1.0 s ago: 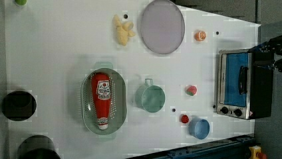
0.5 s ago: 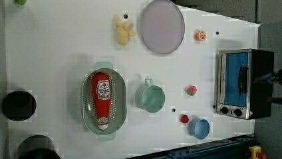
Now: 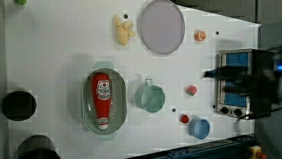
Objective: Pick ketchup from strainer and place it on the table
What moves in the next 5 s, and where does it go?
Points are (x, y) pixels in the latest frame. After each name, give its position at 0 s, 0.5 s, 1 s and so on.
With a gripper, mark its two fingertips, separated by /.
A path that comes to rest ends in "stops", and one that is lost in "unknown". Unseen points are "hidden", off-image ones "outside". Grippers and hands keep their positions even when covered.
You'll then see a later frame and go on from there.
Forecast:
red ketchup bottle: (101, 99) (101, 99) (101, 99) (101, 99) (101, 99) (100, 99) (102, 97) (135, 87) (175, 73) (204, 70) (205, 78)
black robot gripper: (203, 76)/(218, 89) (135, 104)/(153, 106) (109, 102)/(126, 106) (95, 106)/(113, 107) (91, 106)/(110, 107) (91, 100)/(105, 101) (94, 98)/(107, 99) (126, 87)/(138, 90) (167, 70)/(178, 76) (198, 66)/(207, 77) (203, 73)/(211, 85)

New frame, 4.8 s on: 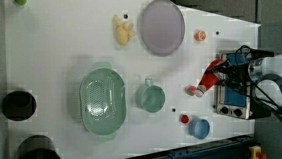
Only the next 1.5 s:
red ketchup bottle: (211, 76) (196, 81) (186, 85) (186, 85)
black robot gripper: (207, 71)/(215, 83) (197, 76)/(205, 89) (198, 76)/(208, 91) (246, 46)/(256, 66)

